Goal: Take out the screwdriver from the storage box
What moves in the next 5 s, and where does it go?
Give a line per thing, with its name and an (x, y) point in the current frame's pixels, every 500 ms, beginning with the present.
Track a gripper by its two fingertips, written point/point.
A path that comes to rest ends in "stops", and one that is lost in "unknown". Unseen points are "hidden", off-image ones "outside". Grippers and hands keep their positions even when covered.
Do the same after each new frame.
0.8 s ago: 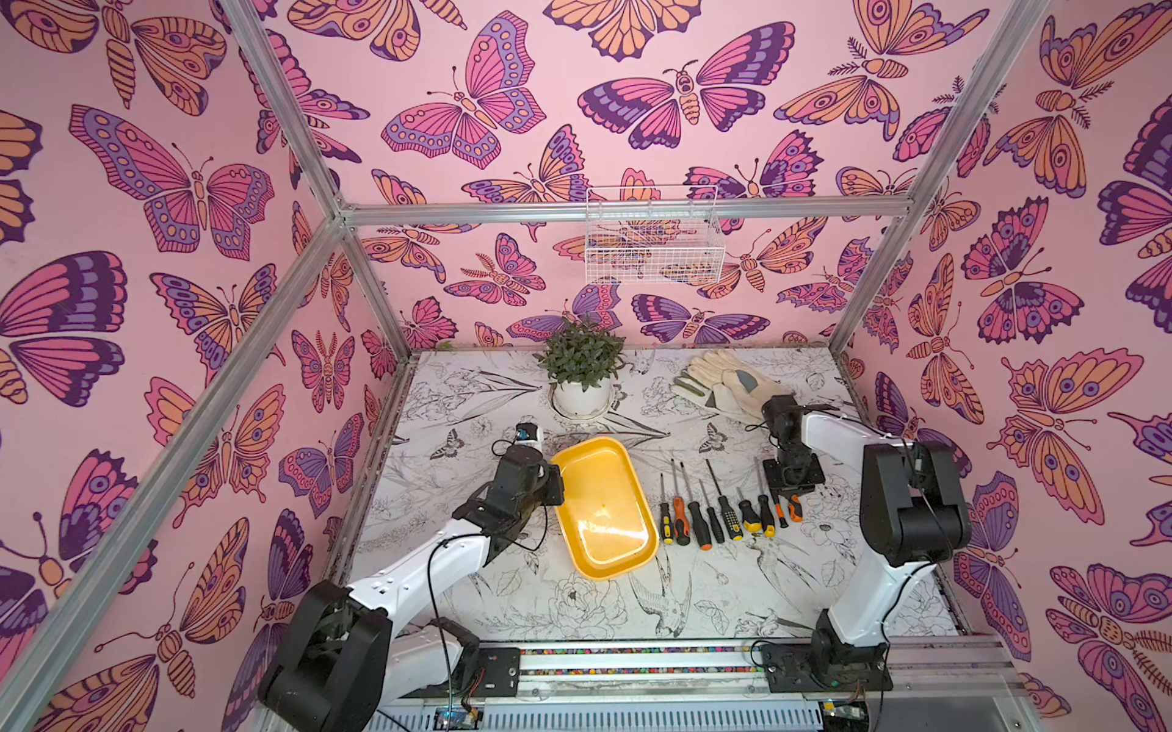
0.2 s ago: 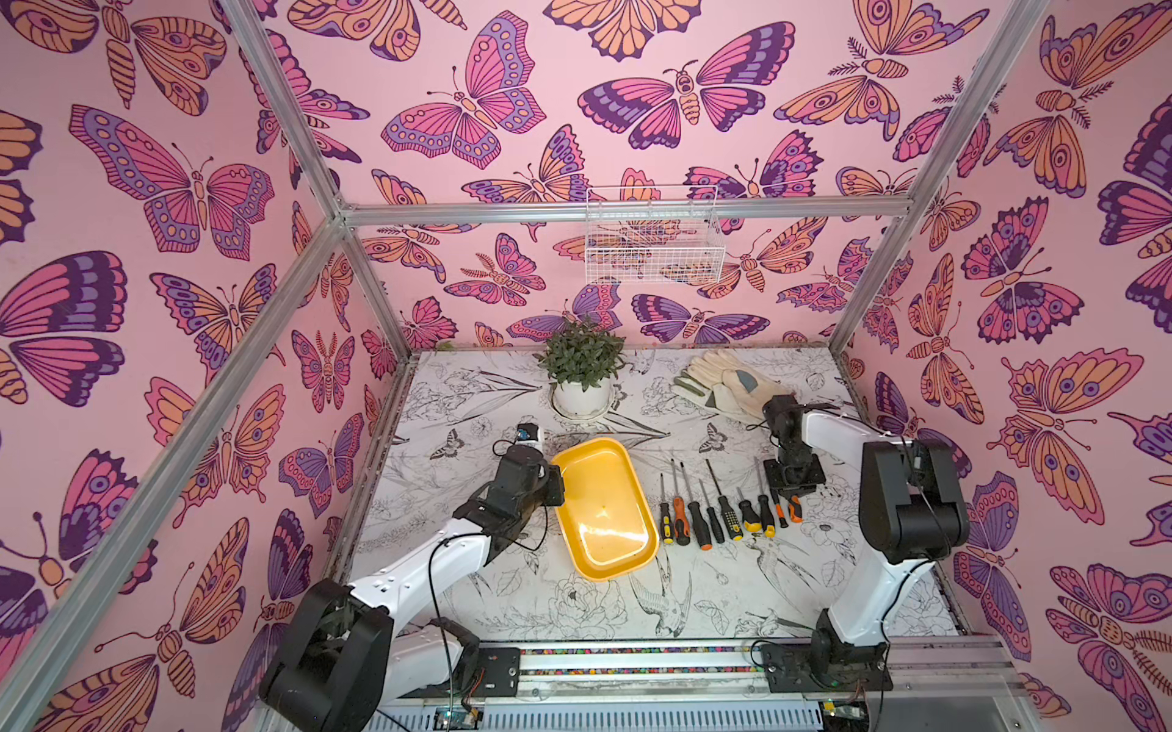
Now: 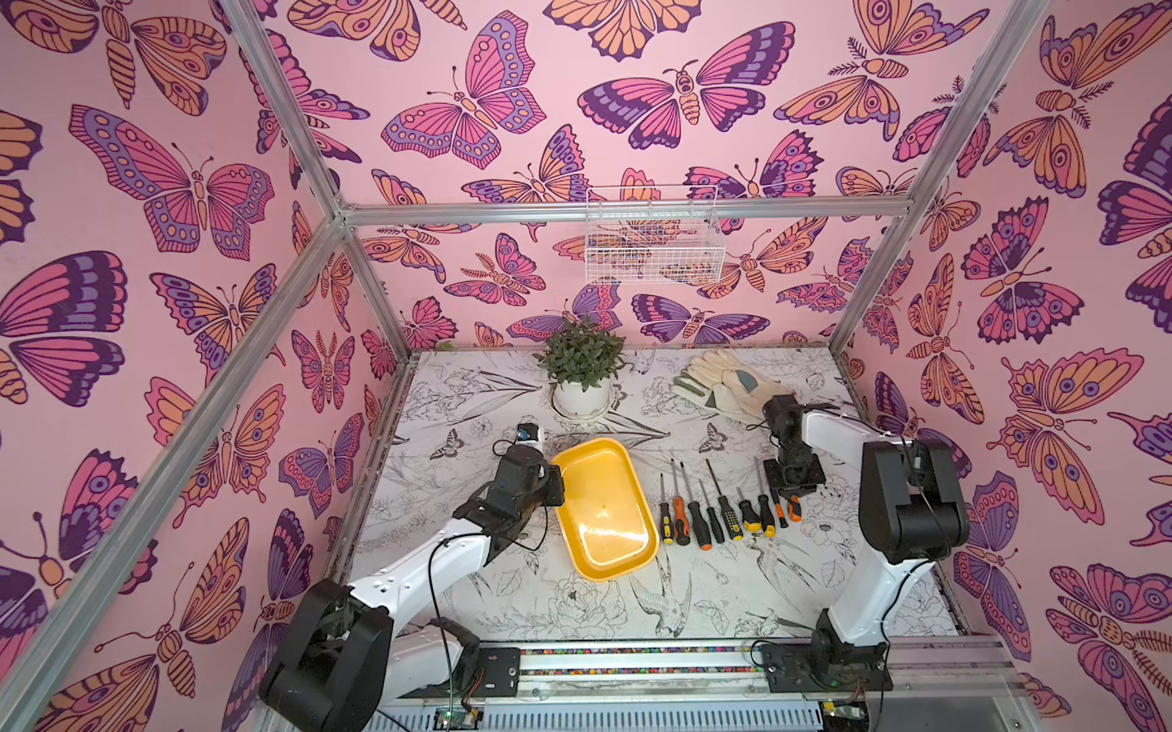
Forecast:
robot's left gripper: (553, 470)/(557, 470) (554, 470)/(558, 470) (562, 450)/(566, 450) (568, 456)/(572, 457) (573, 463)/(577, 464) (568, 465)/(578, 467) (546, 455)/(585, 460) (479, 467)/(528, 459) (442, 472)/(490, 454) (435, 491)/(483, 478) (452, 458)/(498, 452)
robot's right gripper: (785, 497)/(797, 496) (784, 495)/(799, 493) (773, 467)/(793, 465) (745, 457)/(765, 457) (742, 454)/(763, 454) (747, 458)/(771, 458) (740, 456)/(783, 458) (765, 448)/(811, 457) (752, 455)/(795, 452) (762, 443)/(805, 444) (766, 444)/(810, 448)

